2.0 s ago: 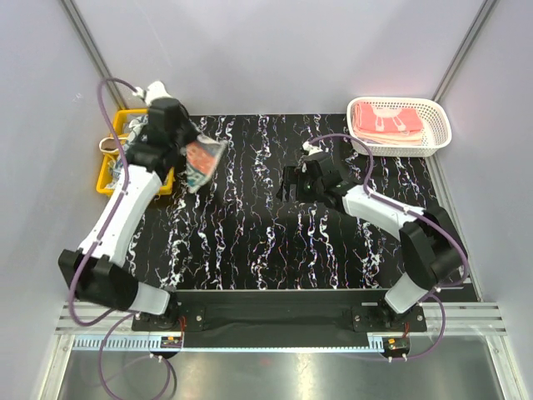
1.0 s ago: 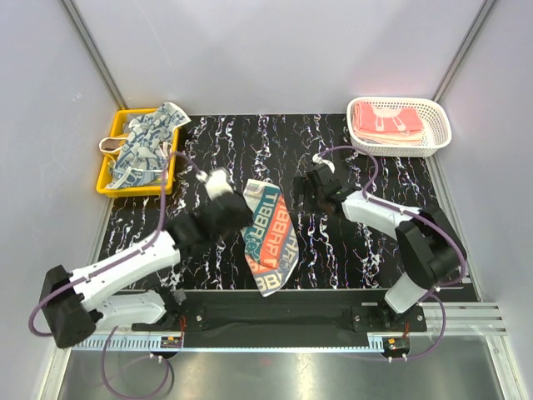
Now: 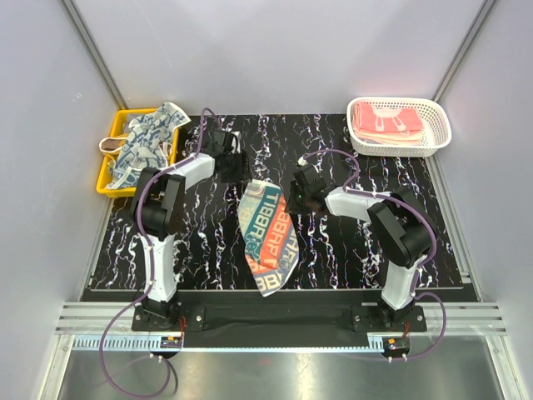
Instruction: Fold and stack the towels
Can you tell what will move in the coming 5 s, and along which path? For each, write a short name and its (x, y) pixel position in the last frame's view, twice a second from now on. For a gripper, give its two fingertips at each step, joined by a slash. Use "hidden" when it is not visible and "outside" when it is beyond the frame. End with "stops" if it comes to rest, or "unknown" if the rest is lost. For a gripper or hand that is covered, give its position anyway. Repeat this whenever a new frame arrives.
striped RABBIT towel: (269, 235) (269, 235) (270, 235) (275, 221) (271, 234) (269, 242) (269, 242) (269, 241) (271, 239) (272, 218) (270, 200)
robot's left gripper: (239, 181)/(252, 180) (249, 181)/(257, 180) (253, 183)/(254, 183) (244, 163)/(244, 163) (222, 242)/(222, 242) (221, 236)/(222, 236) (221, 236)/(222, 236) (221, 236)/(221, 235) (221, 230)/(221, 230) (220, 186)/(221, 186) (221, 166)/(221, 167)
robot's right gripper: (286, 210)/(288, 211) (286, 210)/(288, 210) (287, 206)/(289, 206) (294, 187)/(296, 187) (267, 247)/(274, 245) (275, 216)/(289, 213) (280, 212)/(293, 211) (278, 216)/(290, 216) (284, 213)/(285, 213) (294, 176)/(295, 176) (315, 149)/(315, 149)

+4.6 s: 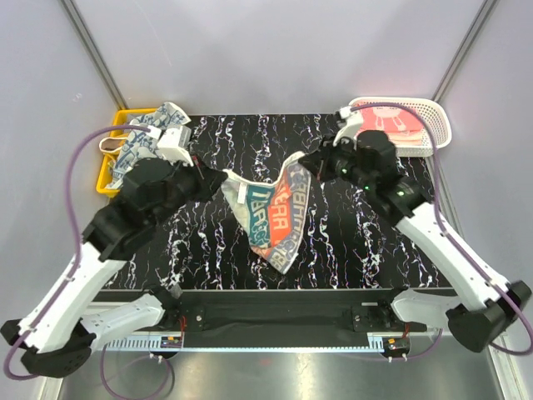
striped RABBIT towel: (272, 211) (269, 197) (262, 189) (266, 190) (270, 176) (270, 182) (270, 190) (270, 193) (270, 196) stops
robot's left gripper: (224, 172)/(224, 172) (212, 158)/(212, 158) (195, 128)/(195, 128) (222, 95)/(222, 95) (227, 116)/(227, 116) (231, 151)/(232, 151) (227, 165)/(227, 164) (229, 173)/(229, 173) (229, 181)/(230, 181) (229, 189)/(229, 188) (234, 201)/(234, 201)
robot's right gripper: (300, 160)/(300, 160) (317, 148)/(318, 147) (333, 132)/(334, 131) (303, 117)/(303, 117) (299, 114)/(300, 114) (303, 149)/(303, 149) (300, 167)/(301, 167) (304, 175)/(304, 175) (304, 185)/(305, 185) (303, 191)/(303, 191) (304, 199)/(305, 199)

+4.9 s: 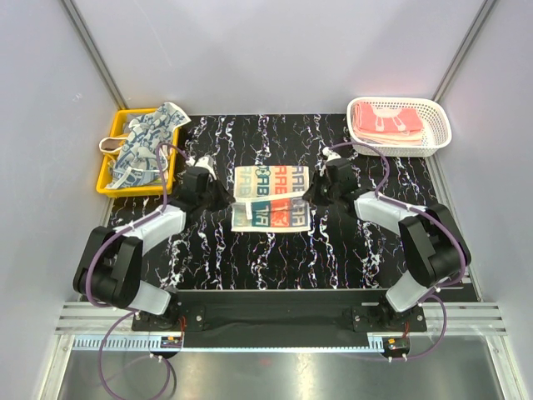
striped RABBIT towel: (272, 198) (272, 199) (272, 199) (272, 199) (275, 201) (273, 213) (265, 221) stops
robot's left gripper: (233, 199)/(233, 199) (231, 210)/(236, 209) (237, 206)/(242, 205) (243, 226)/(245, 226) (245, 228)/(247, 227) (236, 248)/(240, 247) (235, 188)/(239, 186) (232, 194)/(235, 193) (230, 191)/(235, 189) (219, 189)/(226, 187) (221, 191)/(227, 189)
robot's right gripper: (304, 197)/(305, 197) (305, 207)/(311, 207) (306, 200)/(313, 201) (300, 220)/(307, 222) (305, 228)/(310, 229) (308, 215)/(316, 217) (292, 187)/(298, 187) (290, 187)/(295, 187) (294, 185)/(300, 186) stops

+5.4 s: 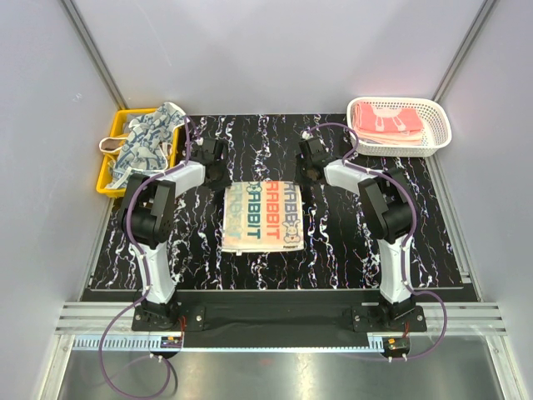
striped RABBIT towel: (263, 217) (266, 212) (266, 203) (266, 208) (265, 219) (266, 223) (267, 227) (268, 229) stops
robot's left gripper: (224, 188)/(228, 187) (232, 182)/(232, 182) (233, 169)/(233, 169) (228, 181)/(228, 181) (226, 200)/(226, 200) (225, 207)/(225, 207) (227, 219)/(227, 219) (225, 224)/(225, 224) (225, 223)/(225, 223) (227, 241)/(227, 241) (223, 240)/(228, 238)
robot's right gripper: (295, 183)/(298, 183) (302, 180)/(302, 180) (304, 172)/(305, 172) (305, 180)/(305, 180) (303, 205)/(303, 205) (304, 213)/(304, 213) (307, 217)/(307, 217) (307, 216)/(307, 216) (308, 216)/(309, 216) (309, 223)/(309, 224) (310, 226)/(318, 228)

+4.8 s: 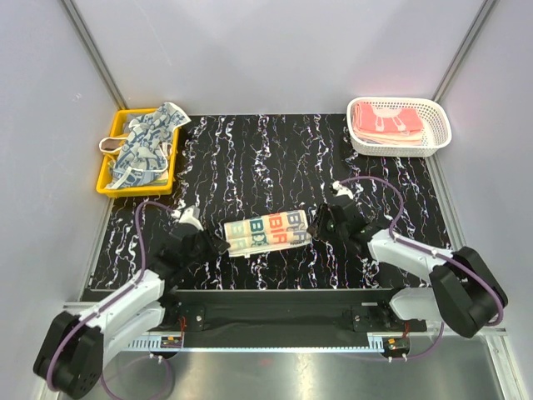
striped RABBIT towel: (268, 233) (268, 233) (268, 233) (269, 233) (269, 233) (274, 222) (300, 172) (332, 125) (346, 115) (362, 107) (377, 110)
robot's left gripper: (225, 246)/(228, 244) (231, 237)/(235, 235) (233, 246)/(236, 244) (233, 244)/(237, 242) (233, 243)/(237, 242) (231, 217)/(239, 215) (219, 218)/(228, 216) (210, 219)/(219, 219) stops
robot's right gripper: (308, 229)/(315, 231) (307, 223)/(315, 225) (306, 233)/(315, 235) (299, 227)/(315, 230) (296, 229)/(302, 230) (304, 216)/(305, 216) (317, 152)/(317, 152) (364, 114)/(365, 114) (378, 101)/(379, 101) (395, 100)/(395, 100) (417, 106)/(417, 106)

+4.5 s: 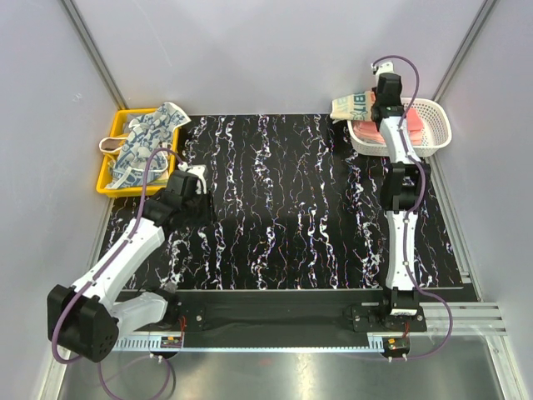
striped RABBIT towel: (363, 107) (378, 110) (391, 114) stops
blue patterned towel: (145, 145) (145, 145) (145, 145) (145, 145) (145, 145) (148, 145) (149, 144) (161, 140) (192, 152) (218, 176) (243, 200)
robot's left gripper: (207, 219)/(216, 219) (208, 220)/(217, 220) (208, 222)/(217, 221) (200, 216)/(211, 215) (153, 169)/(163, 160) (147, 159)/(153, 153) (151, 160)/(151, 160) (148, 138)/(148, 138) (217, 160)/(217, 160) (254, 250)/(265, 248) (227, 187)/(241, 181)
robot's right gripper: (395, 100)/(396, 100) (417, 106)/(417, 106) (414, 107)/(423, 107) (401, 104)/(427, 110) (300, 139)/(325, 143) (287, 160)/(310, 163) (287, 158)/(311, 160) (287, 156)/(310, 159) (289, 159)/(314, 162) (297, 189)/(321, 193) (305, 201)/(323, 204)

